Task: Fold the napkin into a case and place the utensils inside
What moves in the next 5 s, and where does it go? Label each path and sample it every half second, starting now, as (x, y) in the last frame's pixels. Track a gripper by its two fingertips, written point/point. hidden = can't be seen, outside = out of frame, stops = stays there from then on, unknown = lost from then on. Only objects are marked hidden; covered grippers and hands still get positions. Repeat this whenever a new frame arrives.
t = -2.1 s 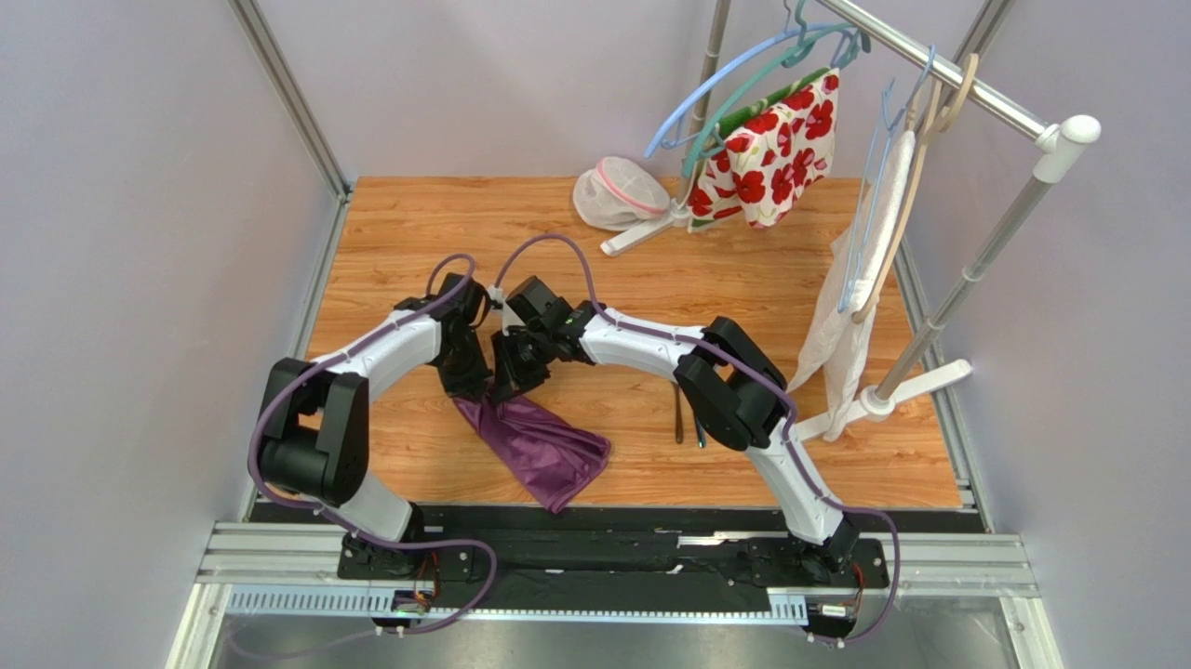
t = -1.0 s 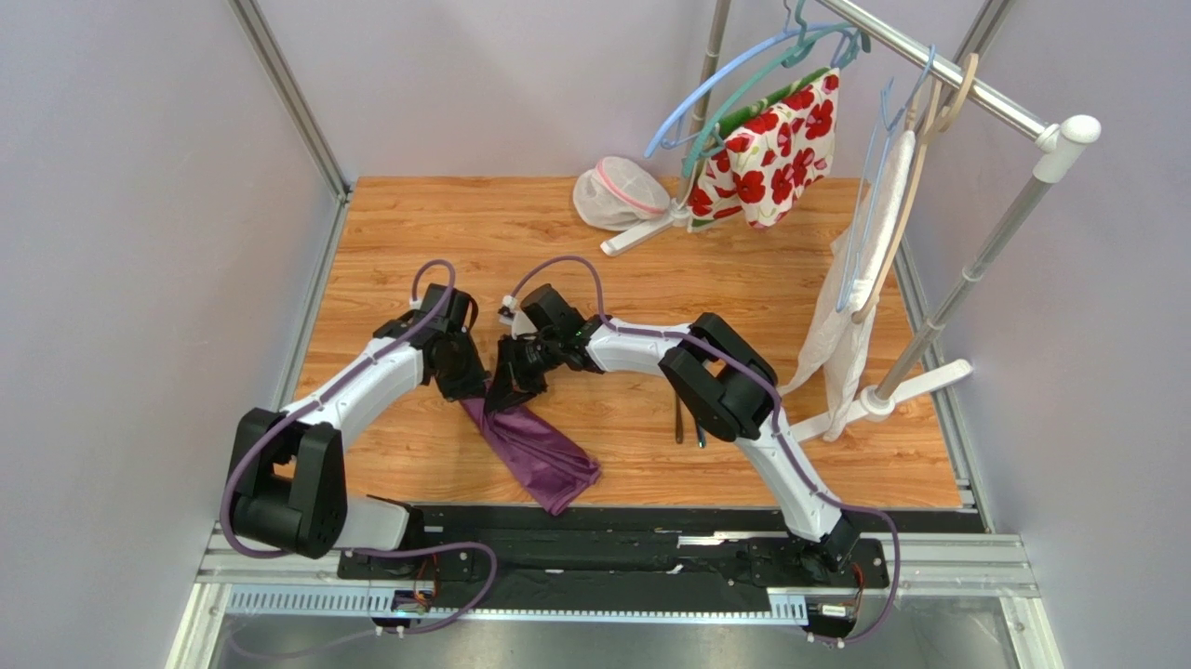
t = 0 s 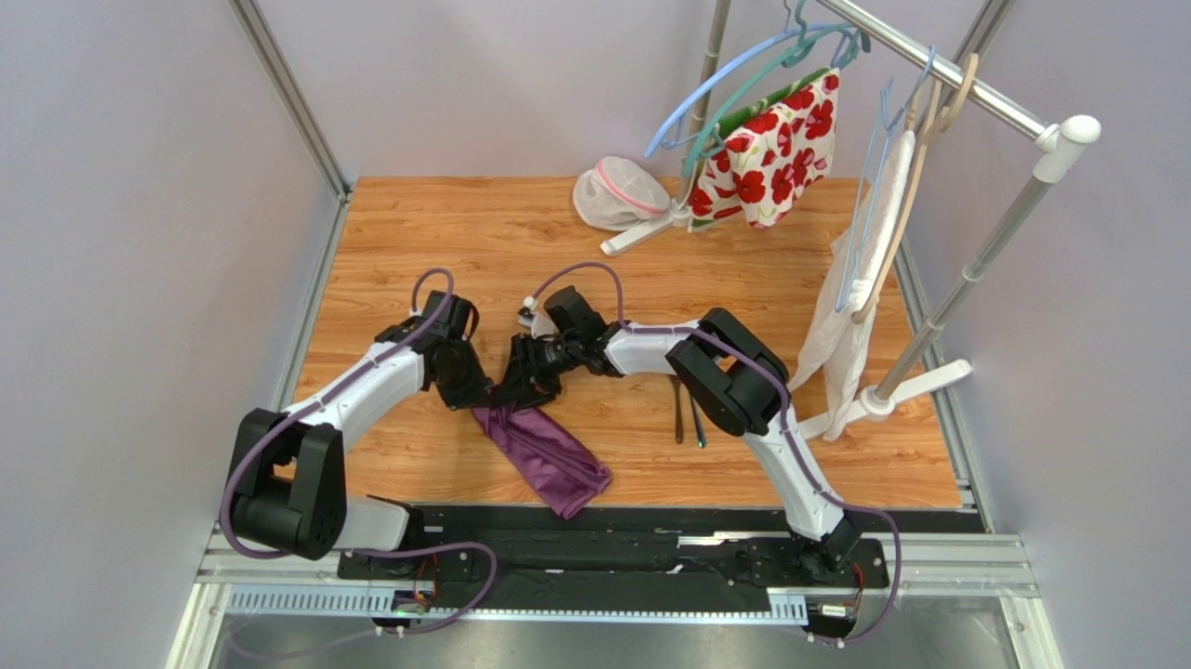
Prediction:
purple napkin: (545, 455) (545, 455) (545, 455) (545, 455) (543, 457) (542, 457) (541, 456) (540, 452) (542, 451) (557, 445) (561, 429)
robot's left gripper: (487, 402)/(487, 402) (489, 403)/(489, 403) (489, 403)/(489, 403) (489, 403)/(489, 403) (492, 406)/(492, 406) (492, 413)/(492, 413) (490, 416)/(490, 416) (477, 398)/(492, 391) (509, 480)/(509, 480) (539, 461)/(539, 461) (550, 463)/(550, 463)
robot's right gripper: (494, 404)/(505, 408) (496, 406)/(507, 410) (499, 409)/(510, 413) (503, 405)/(503, 406) (491, 416)/(491, 416) (486, 404)/(486, 404) (492, 396)/(492, 396) (567, 381)/(567, 381) (583, 405)/(583, 405) (581, 414)/(581, 414) (594, 405)/(594, 405)

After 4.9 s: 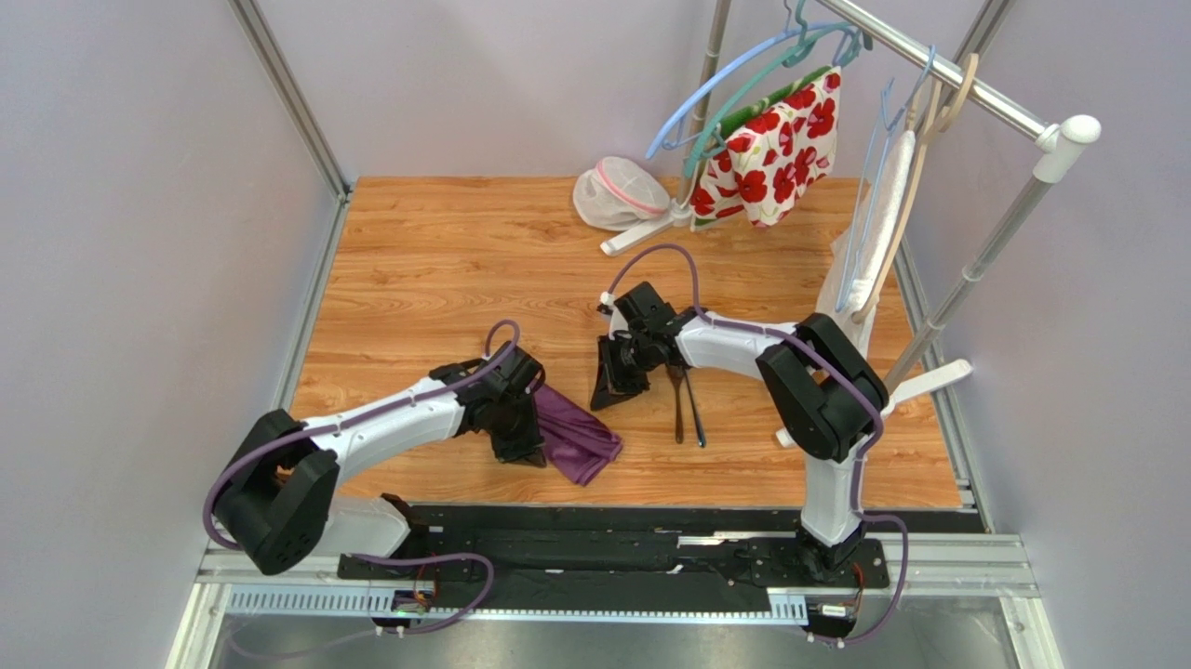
robot's left gripper: (544, 462)/(544, 462) (567, 452)/(567, 452) (564, 446)/(564, 446) (565, 445)/(565, 445) (567, 444)/(567, 444) (568, 444)/(568, 444) (568, 444)/(568, 444) (564, 441)/(564, 441) (552, 451)/(552, 451) (577, 456)/(577, 456) (564, 461)/(564, 461)
robot's right gripper: (593, 406)/(593, 406) (609, 413)/(620, 412) (610, 438)/(623, 423) (591, 467)/(603, 440) (595, 459)/(605, 431) (601, 446)/(605, 434) (597, 439)/(597, 439) (587, 457)/(587, 457) (589, 447)/(589, 447) (580, 454)/(580, 454) (571, 457)/(571, 457)

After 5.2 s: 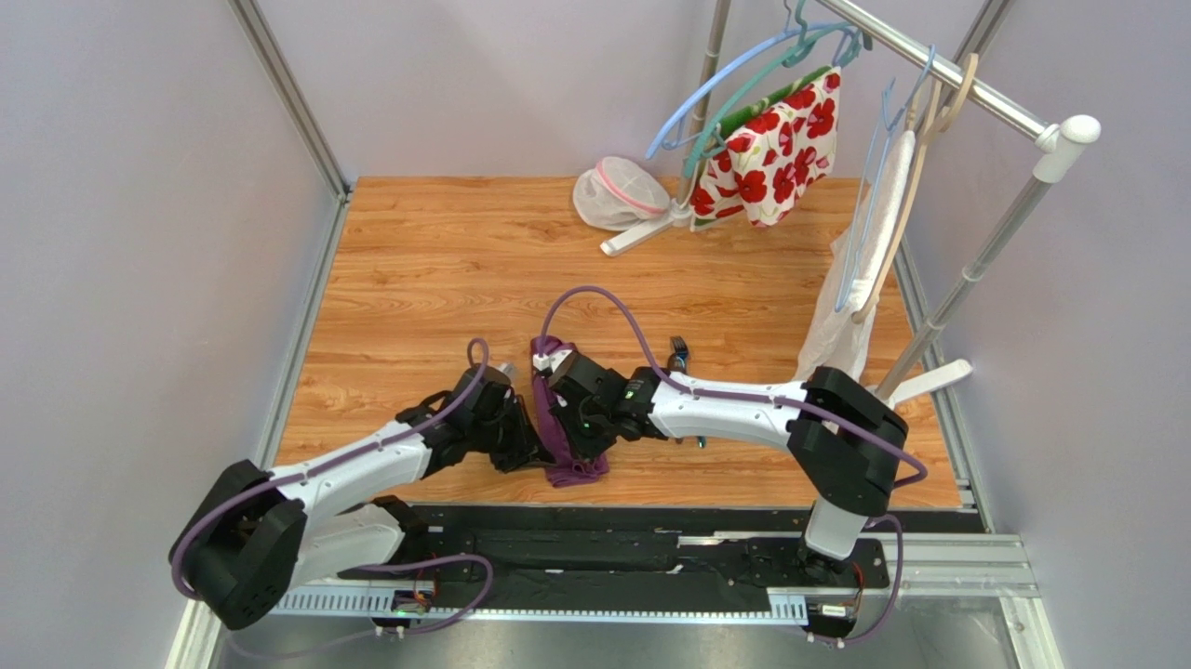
robot's left gripper: (554, 461)/(554, 461) (567, 469)/(567, 469) (568, 466)/(568, 466) (550, 465)/(550, 465) (563, 449)/(563, 449) (584, 444)/(584, 444) (582, 448)/(582, 448) (581, 450)/(581, 450) (579, 453)/(579, 453) (565, 456)/(565, 456) (536, 470)/(539, 469)
robot's right gripper: (574, 454)/(574, 454) (574, 455)/(574, 455) (567, 457)/(567, 457) (561, 462)/(572, 456) (581, 448)/(607, 430) (604, 445)/(615, 437) (607, 453)/(618, 443) (613, 439)/(614, 439) (612, 443)/(612, 443) (582, 460)/(582, 460) (577, 460)/(577, 460)

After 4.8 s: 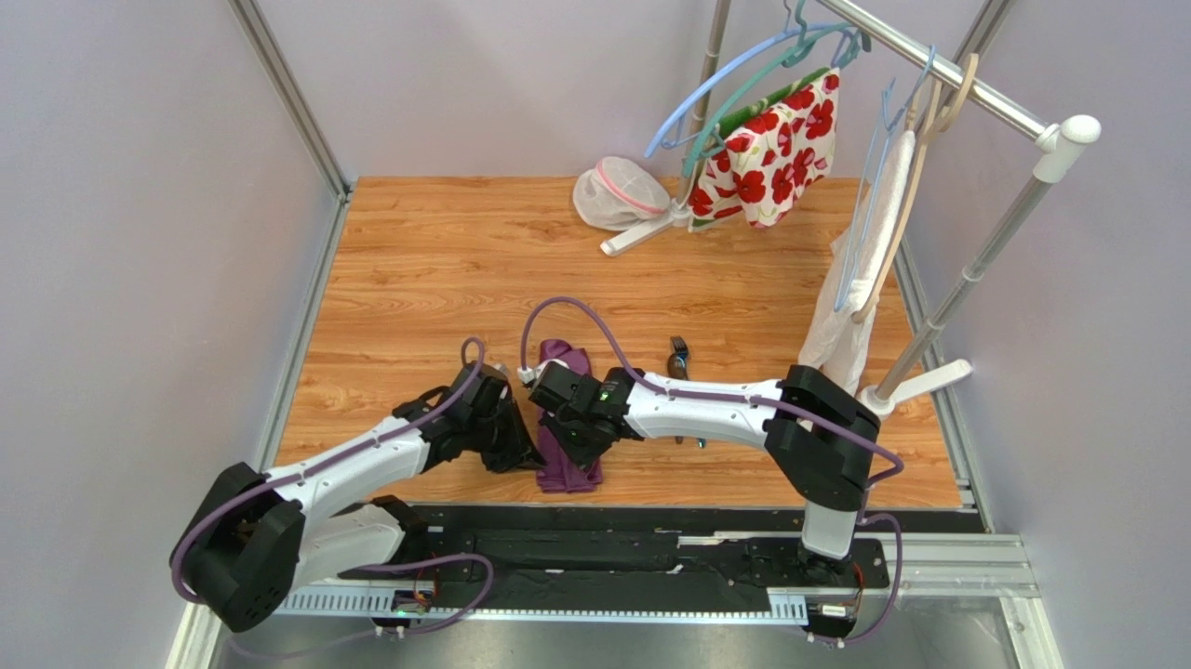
robot's left gripper: (543, 464)/(544, 463) (549, 474)/(549, 474) (558, 473)/(558, 473) (559, 474)/(559, 474) (559, 474)/(559, 474) (559, 475)/(559, 475) (554, 463)/(554, 463) (554, 463)/(554, 463) (552, 461)/(552, 461) (571, 463)/(571, 463) (575, 467)/(575, 467)

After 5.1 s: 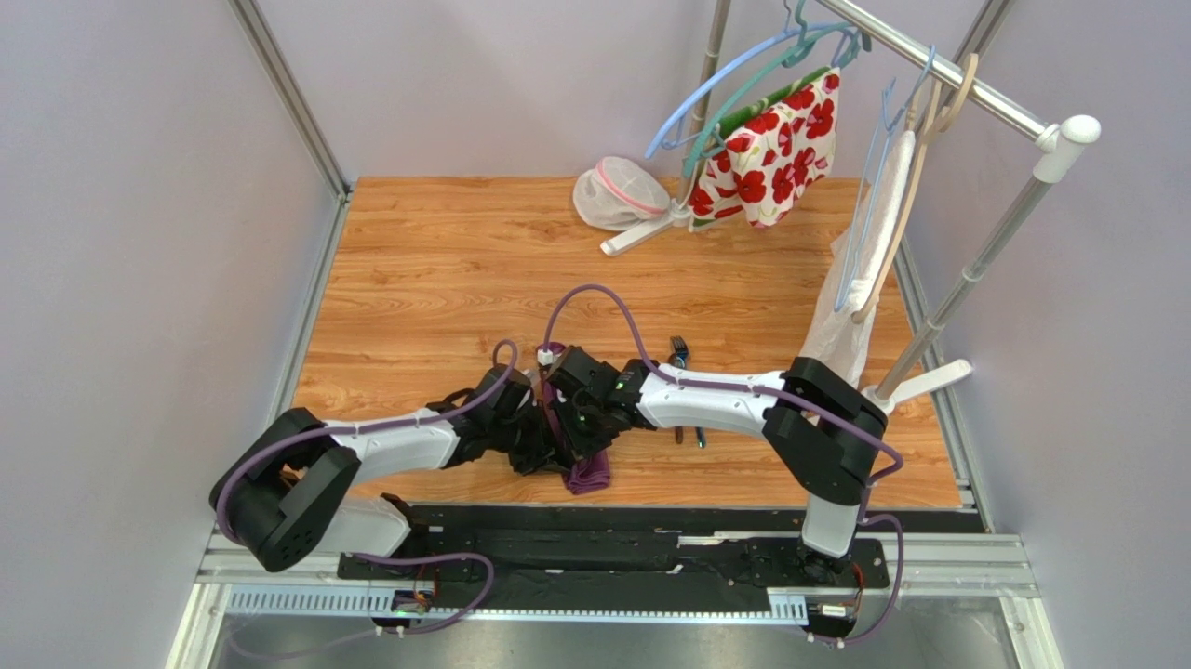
purple napkin: (573, 420) (571, 422) (571, 422) (571, 420) (550, 420) (548, 420) (551, 420) (561, 418) stops
robot's left gripper: (573, 469)/(573, 469) (557, 471)/(557, 471) (560, 476)/(560, 476) (569, 475)/(569, 475) (551, 478)/(551, 478) (528, 410)/(528, 410) (542, 422)/(542, 422) stops
robot's right gripper: (570, 461)/(570, 461) (568, 462)/(568, 462) (568, 463)/(568, 463) (568, 466)/(568, 466) (556, 466)/(556, 466) (549, 465)/(549, 465) (553, 468)/(557, 466) (565, 461)/(585, 451) (586, 428)/(592, 426) (597, 434)/(600, 433) (576, 441)/(577, 440)

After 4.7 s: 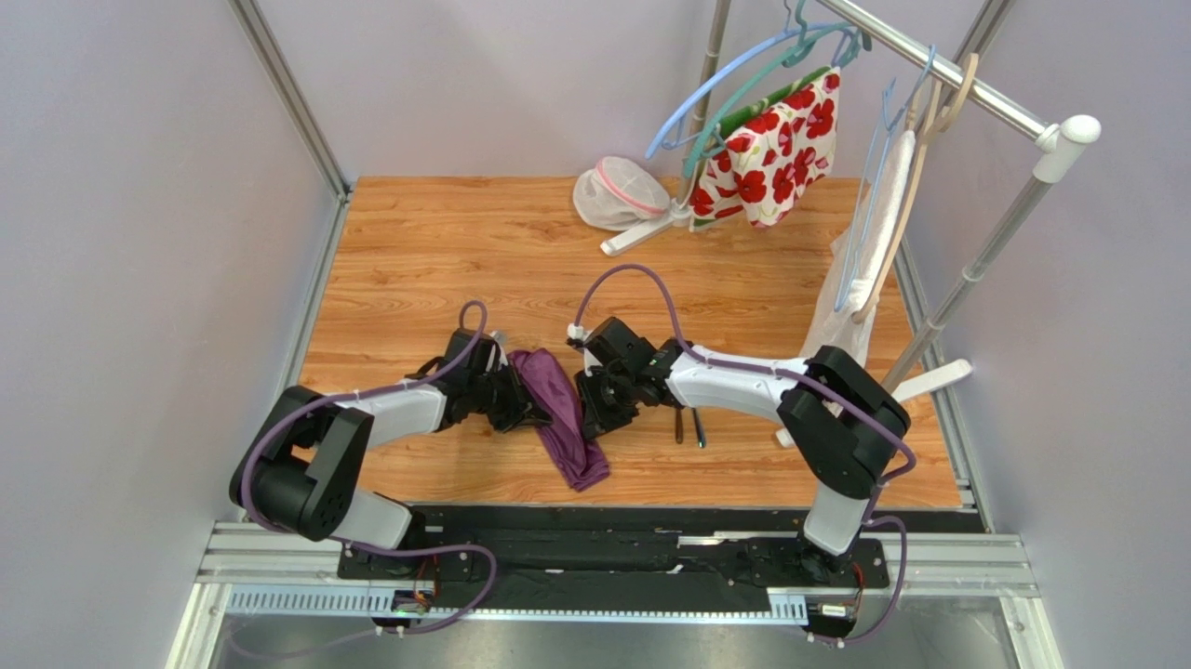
robot's left gripper: (549, 420)/(549, 420) (552, 421)/(552, 421) (542, 429)/(542, 429) (525, 401)/(532, 397) (513, 379)/(521, 376) (516, 359)/(516, 358) (511, 375)/(511, 375) (502, 379)/(502, 379) (527, 367)/(527, 367) (523, 399)/(523, 399) (520, 401)/(520, 401)
robot's right gripper: (584, 437)/(586, 437) (566, 440)/(568, 439) (569, 449)/(569, 449) (564, 449)/(564, 449) (562, 449)/(562, 449) (560, 449)/(560, 449) (561, 449)/(561, 449) (574, 442)/(574, 442) (578, 441)/(578, 441) (579, 441)/(579, 441) (599, 433)/(599, 433)

